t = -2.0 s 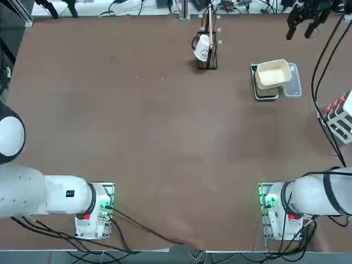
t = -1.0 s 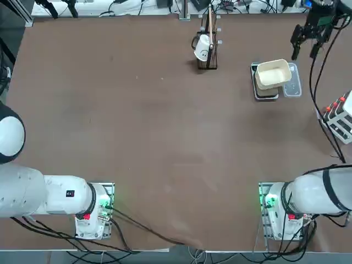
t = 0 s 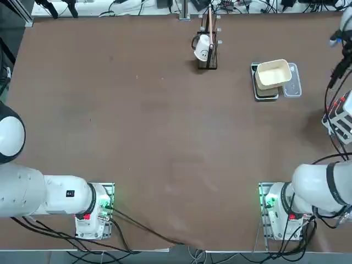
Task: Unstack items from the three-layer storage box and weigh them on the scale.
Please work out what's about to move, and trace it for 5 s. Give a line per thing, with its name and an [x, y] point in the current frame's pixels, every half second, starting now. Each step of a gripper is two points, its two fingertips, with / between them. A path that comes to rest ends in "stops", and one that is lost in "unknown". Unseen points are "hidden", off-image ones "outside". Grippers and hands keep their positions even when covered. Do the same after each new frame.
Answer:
clear drawer with red knob: [350, 107] [350, 107] [350, 107] [350, 107] [350, 107] [350, 107] [350, 106] [345, 101] [335, 92] stops
right gripper: [329, 88]/[337, 79] [334, 98]/[341, 90] [336, 103]/[343, 95] [338, 104]/[344, 97] [338, 104]/[343, 98] [339, 103]/[343, 99] [338, 102]/[342, 98] [332, 96]/[335, 92] [321, 86]/[325, 82] [320, 83]/[324, 79] [322, 83]/[329, 78]

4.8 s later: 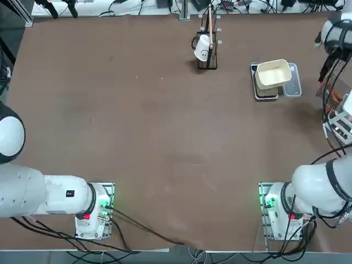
brown ginger-like food piece: [334, 95] [334, 95] [334, 95] [334, 95] [334, 95] [335, 94] [338, 86] [329, 66] [295, 67] [281, 74] [277, 76]
right gripper: [320, 81]/[326, 76] [325, 85]/[332, 79] [329, 88]/[338, 82] [326, 92]/[339, 88] [327, 96]/[338, 91] [329, 96]/[338, 92] [331, 85]/[339, 81] [323, 62]/[331, 60] [290, 63]/[297, 63] [278, 67]/[288, 68] [278, 67]/[292, 67]

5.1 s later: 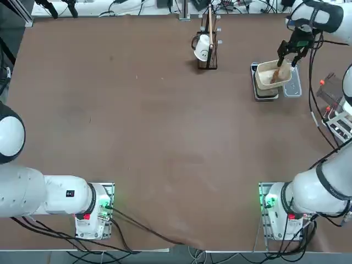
clear drawer with red knob: [333, 91] [333, 91] [333, 91] [335, 92] [347, 104] [350, 107] stops
right gripper: [279, 66]/[293, 67] [293, 75]/[305, 72] [308, 85]/[316, 78] [320, 92]/[325, 85] [332, 102]/[337, 96] [337, 105]/[341, 99] [328, 99]/[333, 92] [327, 99]/[332, 92] [331, 105]/[337, 98] [332, 108]/[337, 102] [332, 108]/[336, 103]

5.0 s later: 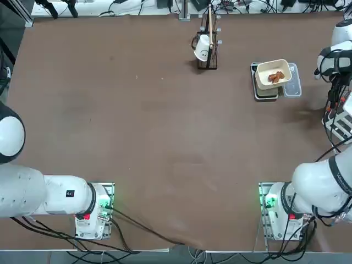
clear drawer with red knob: [344, 112] [344, 112] [340, 108] [332, 101] [328, 97] stops
right gripper: [332, 108]/[336, 103] [332, 108]/[336, 103] [328, 104]/[332, 99] [320, 96]/[324, 92] [315, 92]/[320, 87] [319, 89]/[325, 82] [327, 91]/[334, 83] [330, 100]/[337, 92] [328, 102]/[336, 95] [327, 104]/[335, 98] [327, 105]/[335, 99]

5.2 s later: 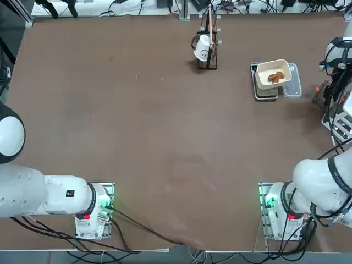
clear drawer with red knob: [328, 97] [328, 97] [328, 97] [328, 97] [328, 97] [328, 97] [328, 97] [328, 97] [328, 98] [337, 106] [341, 109]
pale garlic bulb: [331, 102] [331, 102] [326, 87] [309, 72] [293, 68] [287, 72] [283, 75] stops
right gripper: [327, 105]/[334, 100] [327, 104]/[334, 98] [323, 87]/[331, 83] [306, 72]/[314, 70] [294, 67]/[302, 68] [299, 70]/[308, 70] [306, 75]/[314, 73] [315, 85]/[321, 78] [313, 95]/[319, 88] [322, 103]/[328, 96] [325, 104]/[330, 97]

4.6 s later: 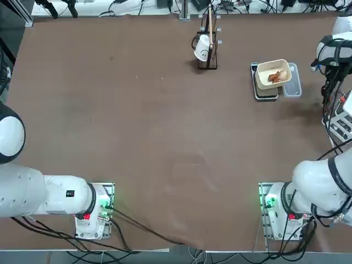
clear drawer with red knob: [337, 117] [337, 117] [337, 117] [337, 117] [337, 117] [337, 117] [337, 117] [337, 116] [336, 116] [335, 116] [327, 108]
right gripper: [325, 104]/[330, 98] [324, 103]/[330, 97] [324, 102]/[329, 96] [322, 103]/[328, 96] [323, 107]/[328, 101] [324, 110]/[330, 103] [325, 112]/[330, 105] [325, 112]/[330, 106] [325, 112]/[329, 106] [324, 111]/[328, 107] [316, 104]/[320, 100]

